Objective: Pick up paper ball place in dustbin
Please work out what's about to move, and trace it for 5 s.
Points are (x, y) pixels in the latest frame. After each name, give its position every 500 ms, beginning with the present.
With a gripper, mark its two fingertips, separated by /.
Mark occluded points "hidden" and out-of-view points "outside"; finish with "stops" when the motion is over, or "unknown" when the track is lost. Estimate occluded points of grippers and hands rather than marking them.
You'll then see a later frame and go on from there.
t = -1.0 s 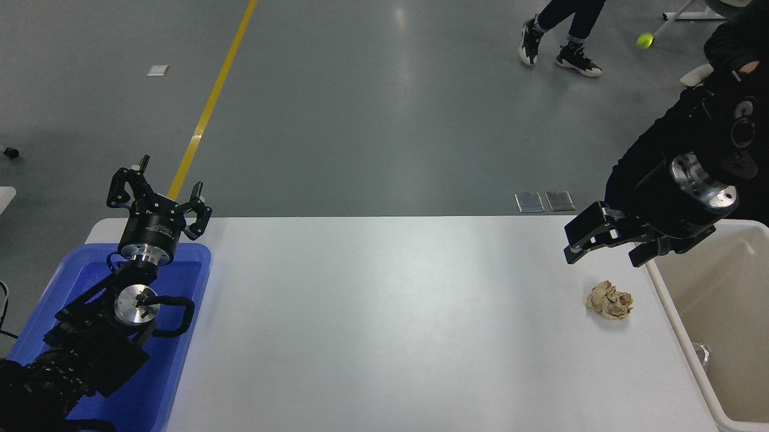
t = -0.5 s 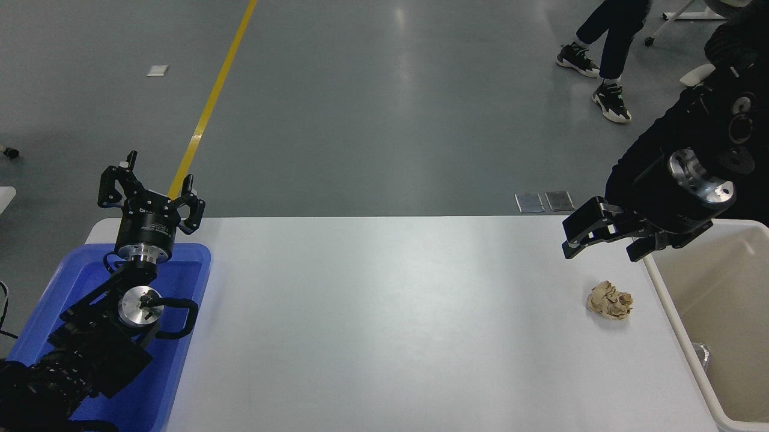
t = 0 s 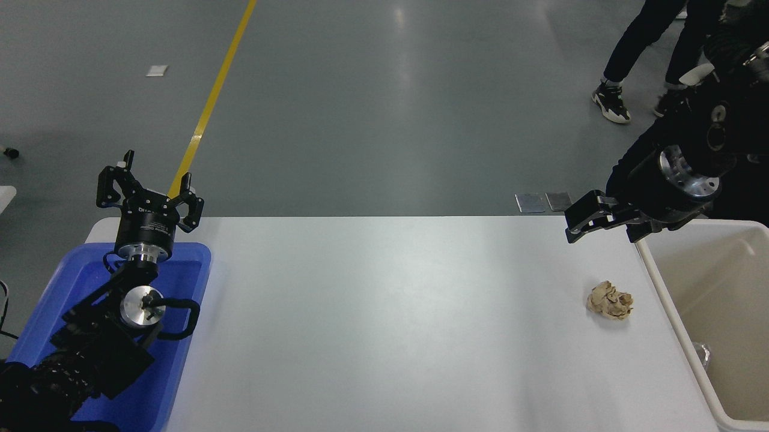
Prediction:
crumpled brown paper ball: (610, 301) (610, 301) (610, 301) (610, 301) (610, 301) (606, 299) (627, 275) (684, 223) (720, 199) hidden hidden
right gripper: (570, 239)/(632, 238) (568, 242)/(575, 230) (581, 271)/(583, 262) (580, 288)/(585, 281) (580, 300)/(588, 292) (590, 305)/(595, 296) (616, 278)/(620, 269) (673, 221)/(679, 210) (708, 197)/(716, 180) outside outside

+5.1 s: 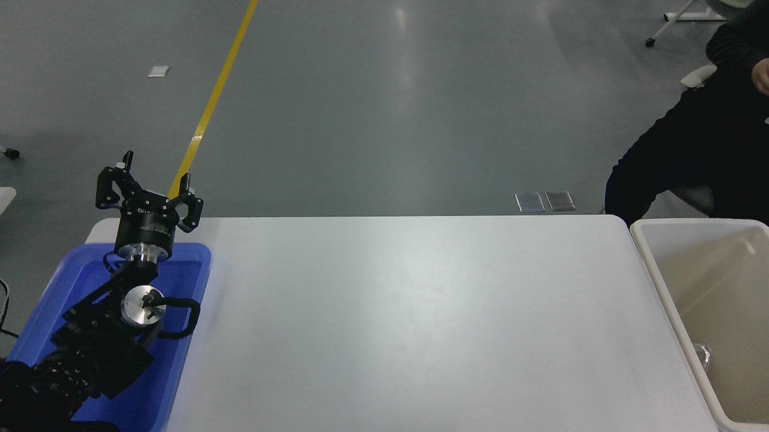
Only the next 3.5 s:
crumpled brown paper ball: hidden (753, 304) (735, 314) hidden hidden hidden hidden hidden
right gripper: outside (745, 312)/(767, 286) (726, 323)/(755, 288) (737, 307)/(763, 264) outside outside (595, 128)/(624, 73) (551, 156)/(589, 111)

